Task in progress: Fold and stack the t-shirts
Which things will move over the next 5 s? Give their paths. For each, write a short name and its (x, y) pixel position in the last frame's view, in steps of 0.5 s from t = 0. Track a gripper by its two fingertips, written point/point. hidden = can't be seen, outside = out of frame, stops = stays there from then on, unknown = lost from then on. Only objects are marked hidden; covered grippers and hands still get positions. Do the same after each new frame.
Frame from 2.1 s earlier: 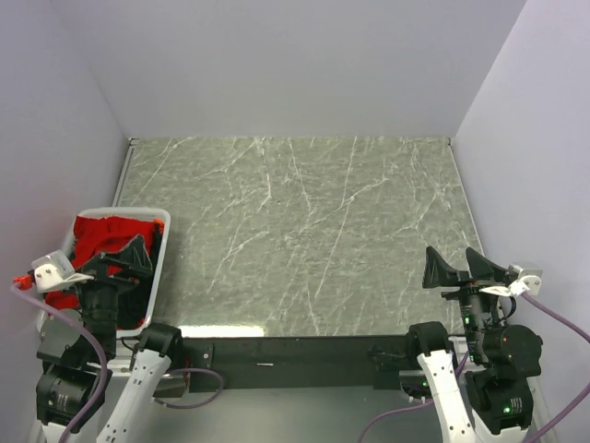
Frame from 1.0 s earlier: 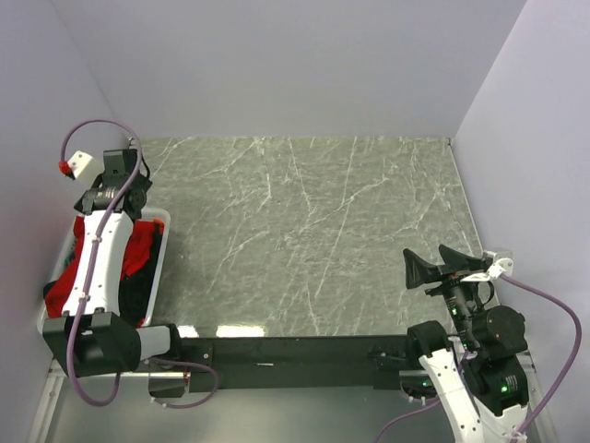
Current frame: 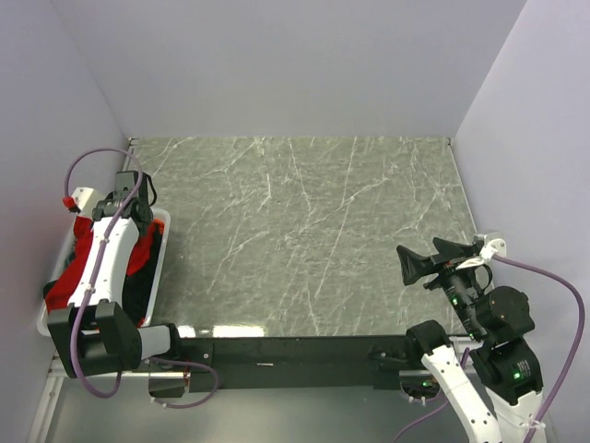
red t-shirt: (101, 258) (134, 223) (211, 199) (334, 193) (330, 244) (321, 246) (321, 246) (322, 247) (328, 247) stops
robot's left gripper: (121, 239)/(124, 234) (133, 183)/(133, 183) (307, 101)/(307, 101) (290, 132)/(290, 132) (217, 200)/(242, 192) (214, 249)/(242, 237) (250, 278)/(275, 270) (271, 267)/(275, 266) (266, 230)/(266, 230) (303, 219)/(327, 227) (256, 242)/(280, 233)
robot's right gripper: (399, 243)/(431, 236) (396, 240)/(427, 234) (403, 230)/(435, 226) (404, 233)/(436, 226) (369, 234)/(397, 232) (362, 258)/(386, 264) (366, 266)/(389, 274) (368, 265)/(390, 276) (369, 259)/(389, 270) (376, 252)/(398, 262) (359, 256)/(379, 264)

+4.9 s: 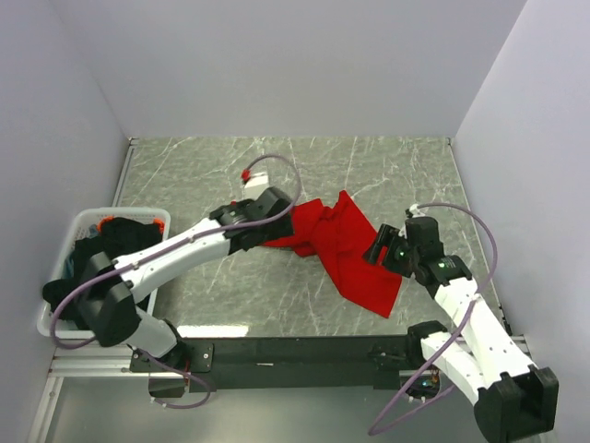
red t-shirt: (332, 247) (332, 247) (332, 247) (332, 247) (331, 247) (326, 245) (297, 237) (277, 231) (280, 229) (284, 231) (284, 231)
robot's left gripper: (261, 232)/(287, 227) (253, 243)/(271, 229) (263, 249)/(277, 235) (259, 239)/(259, 239) (238, 229)/(238, 229) (229, 221)/(229, 221) (185, 205)/(185, 205) (176, 186)/(176, 186) (221, 154)/(229, 151) (236, 199)/(253, 192) (254, 228)/(264, 224)
robot's right gripper: (364, 256)/(385, 264) (348, 263)/(369, 268) (345, 267)/(365, 272) (341, 272)/(361, 276) (327, 273)/(347, 273) (338, 275)/(338, 275) (368, 251)/(368, 251) (371, 233)/(371, 233) (366, 214)/(370, 215) (363, 224)/(380, 230) (361, 247)/(377, 254)

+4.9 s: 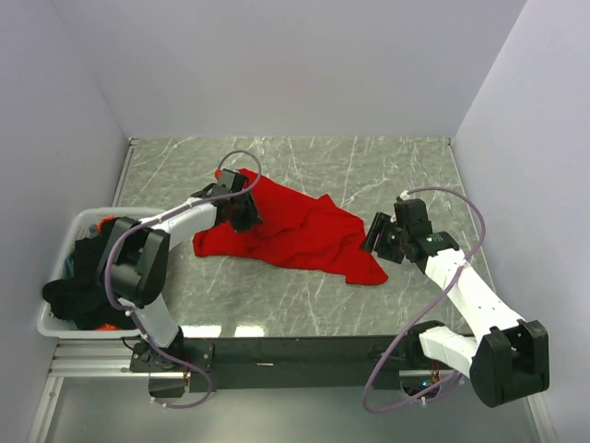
robot's left gripper: (253, 227)/(263, 223) (257, 235)/(267, 230) (261, 232)/(270, 227) (263, 231)/(270, 227) (261, 224)/(270, 218) (259, 228)/(270, 220) (258, 232)/(269, 224) (261, 230)/(270, 224) (264, 224)/(271, 219) (266, 229)/(272, 224) (261, 216)/(261, 216)
robot's right gripper: (361, 247)/(377, 253) (361, 249)/(377, 255) (361, 248)/(377, 255) (361, 249)/(377, 255) (361, 251)/(377, 257) (360, 252)/(376, 258) (360, 252)/(376, 258) (360, 252)/(376, 258) (360, 252)/(376, 258) (360, 253)/(375, 260) (359, 261)/(376, 266)

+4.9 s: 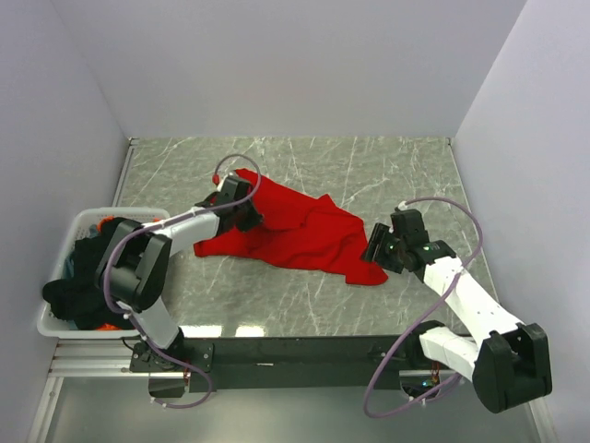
red t-shirt: (284, 231) (284, 230) (284, 230) (282, 227) (279, 223) (296, 190) (297, 207) (283, 275) (291, 273) (294, 249) (295, 245)
robot's left gripper: (262, 221)/(262, 221) (253, 205)/(253, 205) (253, 207)/(253, 207) (249, 205)/(249, 205) (215, 142)/(215, 142) (144, 65)/(144, 65) (44, 116)/(44, 116) (199, 148)/(199, 148) (226, 169)/(226, 169) (232, 147)/(232, 147) (240, 152)/(240, 152)
robot's right gripper: (361, 258)/(377, 264) (344, 275)/(362, 275) (343, 282)/(358, 279) (355, 278)/(355, 278) (385, 208)/(385, 208) (479, 128)/(479, 128) (562, 177)/(562, 177) (414, 188)/(414, 188) (394, 199)/(394, 199) (395, 175)/(395, 175) (399, 180)/(399, 180)

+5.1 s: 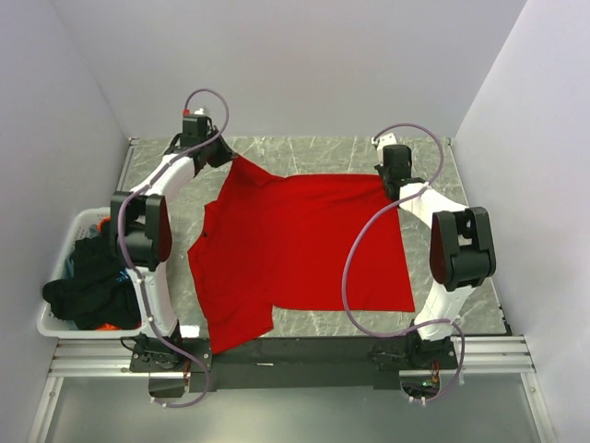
red t-shirt: (295, 246) (295, 248) (295, 254) (295, 258) (293, 261) stops
robot's left gripper: (237, 156)/(237, 156) (226, 163)/(226, 163) (212, 185)/(212, 185) (212, 198)/(212, 198) (216, 231)/(216, 231) (215, 235)/(215, 235) (212, 236)/(213, 236) (193, 220)/(211, 202) (212, 199)/(233, 190) (213, 202)/(235, 200) (204, 202)/(216, 201)
robot's right gripper: (399, 180)/(399, 180) (403, 184)/(403, 184) (405, 199)/(405, 199) (406, 208)/(406, 208) (403, 216)/(405, 215) (399, 224)/(409, 224) (393, 217)/(403, 218) (376, 211)/(385, 213) (366, 214)/(374, 217) (357, 220)/(365, 223) (358, 221)/(365, 224)

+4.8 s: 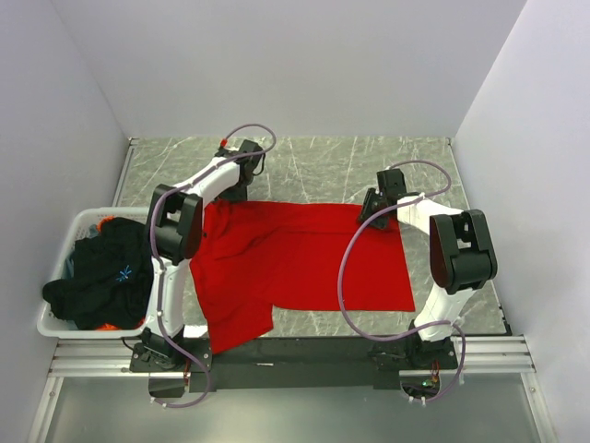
robot's left gripper: (212, 203)/(229, 203) (190, 203)/(196, 201) (203, 202)/(203, 202) (203, 201)/(203, 201) (204, 201)/(204, 201) (204, 202)/(204, 202) (208, 200)/(208, 200) (208, 201)/(210, 198) (199, 196)/(207, 188) (198, 205)/(210, 196) (207, 207)/(219, 200)
robot's right gripper: (357, 221)/(364, 224) (358, 221)/(365, 224) (364, 221)/(370, 224) (387, 201)/(394, 205) (386, 203)/(394, 208) (386, 209)/(386, 210) (405, 208)/(405, 208) (406, 205)/(411, 208) (398, 192)/(406, 197) (350, 203)/(357, 207) (334, 208)/(341, 213)

